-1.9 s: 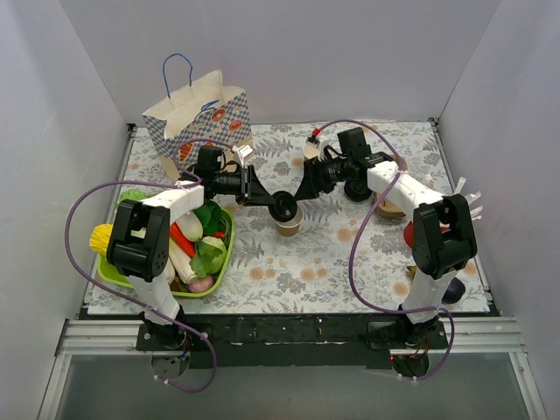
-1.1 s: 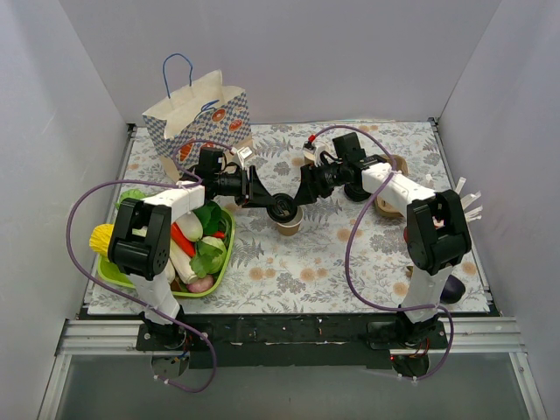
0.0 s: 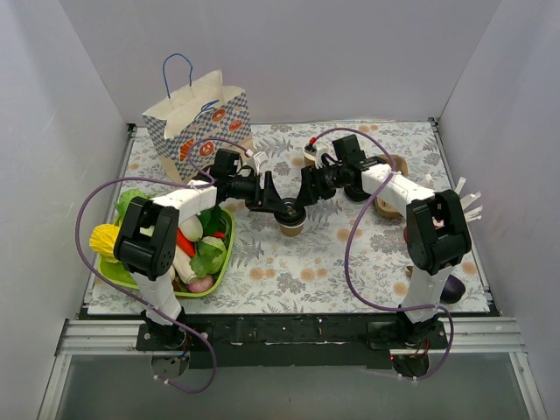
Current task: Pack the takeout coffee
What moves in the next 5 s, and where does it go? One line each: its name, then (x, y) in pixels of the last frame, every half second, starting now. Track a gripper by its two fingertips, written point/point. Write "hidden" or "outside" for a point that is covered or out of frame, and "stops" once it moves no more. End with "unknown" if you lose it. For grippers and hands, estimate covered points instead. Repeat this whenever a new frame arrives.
robot's left gripper: (278, 211)/(287, 209) (279, 209)/(289, 208) (275, 207)/(286, 206) (277, 207)/(287, 207) (280, 210)/(291, 211) (278, 197)/(289, 200) (272, 206)/(282, 206) (276, 212)/(284, 211) (277, 216)/(284, 213) stops
robot's right gripper: (295, 205)/(306, 200) (297, 206)/(309, 201) (299, 207)/(311, 202) (299, 207)/(311, 203) (301, 208)/(314, 203) (301, 209)/(313, 203) (305, 205)/(316, 200) (302, 209)/(310, 206) (308, 210)/(312, 212) (304, 210)/(307, 214) (304, 211)/(306, 215)

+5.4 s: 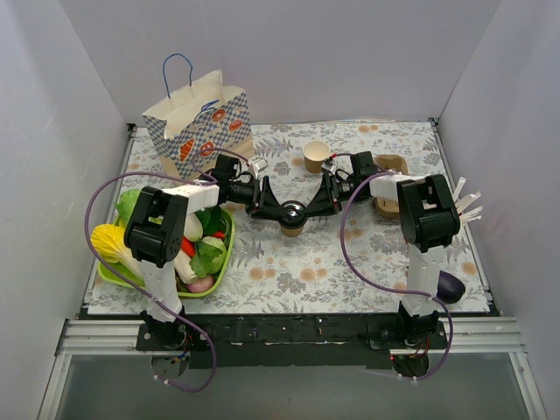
robot's left gripper: (279, 219)/(286, 214) (280, 219)/(286, 214) (279, 214)/(286, 210) (281, 211)/(288, 206) (282, 209)/(289, 205) (283, 205)/(289, 200) (284, 205)/(290, 199) (284, 206)/(291, 199) (283, 208)/(290, 201) (283, 210)/(290, 202) (283, 194)/(291, 190)
robot's right gripper: (305, 211)/(307, 215) (305, 212)/(307, 215) (302, 200)/(310, 204) (298, 193)/(301, 178) (296, 219)/(290, 196) (294, 211)/(289, 189) (298, 215)/(295, 199) (300, 220)/(298, 214) stops

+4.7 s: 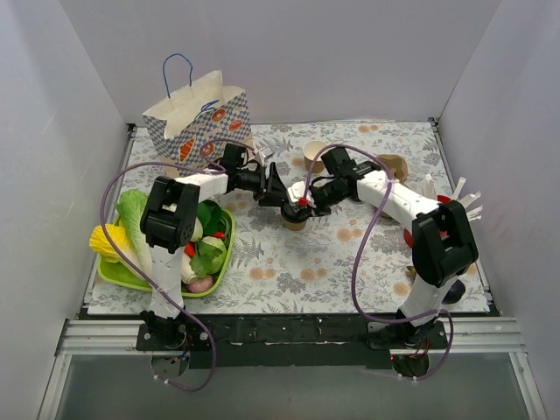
black cup lid: (295, 210) (292, 199) (294, 185) (308, 171) (308, 168) stops
brown paper coffee cup: (295, 217) (293, 205) (296, 191) (309, 177) (309, 174) stops
robot's left gripper: (284, 205)/(292, 198) (274, 177)/(283, 174) (265, 150)/(274, 150) (263, 159)/(273, 160) (263, 159)/(273, 160) (253, 118)/(265, 128) (210, 98)/(231, 111) (213, 99)/(234, 110) (223, 111)/(241, 120) (225, 115)/(243, 123) (226, 117)/(243, 125)
robot's right gripper: (299, 219)/(297, 215) (296, 214)/(295, 211) (292, 192)/(292, 190) (305, 176)/(305, 175) (306, 171)/(307, 170) (304, 173)/(308, 165) (303, 169)/(307, 161) (322, 146)/(329, 137) (394, 173)/(405, 169) (389, 186)/(401, 183) (387, 184)/(399, 181)

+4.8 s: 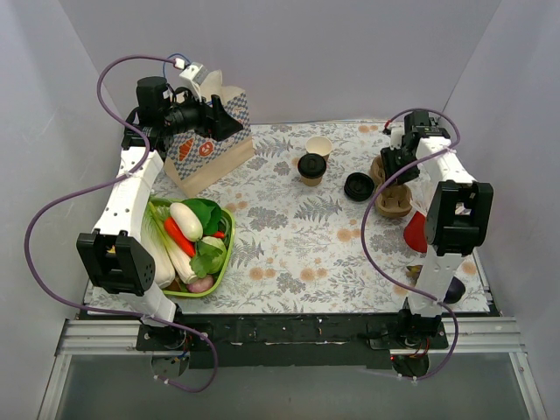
robot's right gripper: (388, 185)/(400, 183) (389, 184)/(399, 183) (394, 179)/(400, 178) (391, 171)/(406, 169) (389, 182)/(401, 181) (389, 185)/(401, 184) (392, 186)/(397, 185) (393, 177)/(401, 176) (386, 187)/(400, 186) (388, 187)/(400, 186) (390, 185)/(398, 184)

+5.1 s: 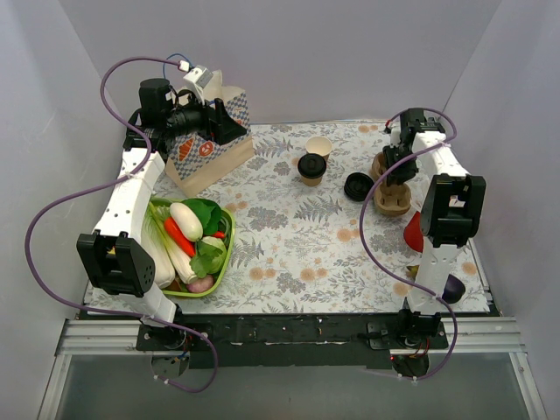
cardboard cup carrier: (390, 182) (398, 167) (398, 163) (399, 158) (361, 168) (308, 188) (328, 207) (343, 206) (348, 204) stops
robot's left gripper: (230, 121)/(247, 130) (230, 121)/(247, 130) (232, 125)/(249, 134) (234, 125)/(250, 134) (235, 126)/(251, 134) (230, 126)/(248, 135) (228, 125)/(247, 135) (228, 125)/(247, 135) (221, 111)/(242, 124) (121, 72)/(153, 78) (142, 102)/(161, 101)
robot's right gripper: (391, 184)/(399, 183) (397, 170)/(405, 168) (399, 169)/(406, 166) (398, 162)/(405, 159) (369, 146)/(374, 142) (310, 194)/(309, 186) (334, 215)/(333, 208) (349, 211)/(348, 203) (352, 205)/(351, 198) (350, 210)/(348, 187) (338, 204)/(339, 181)

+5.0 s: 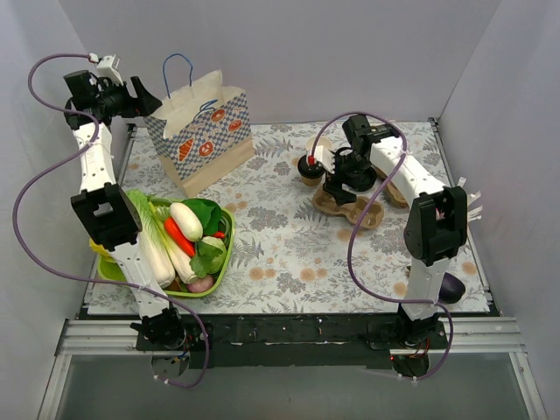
checkered paper bag: (201, 136) (203, 133) (210, 126) (232, 119) (263, 158) (283, 209) (283, 218) stops
robot's left gripper: (141, 102)/(161, 101) (164, 110)/(170, 110) (176, 103)/(177, 102) (187, 79)/(187, 79) (224, 130)/(225, 130) (248, 172)/(249, 172) (244, 180)/(248, 188) (243, 157)/(253, 168) (235, 117)/(249, 129) stops
robot's right gripper: (338, 204)/(339, 181) (335, 206)/(338, 184) (335, 202)/(340, 181) (342, 193)/(351, 174) (363, 175)/(379, 161) (361, 170)/(377, 157) (365, 188)/(374, 173) (360, 213)/(364, 194) (354, 210)/(359, 192) (348, 212)/(353, 195) (348, 210)/(353, 195)

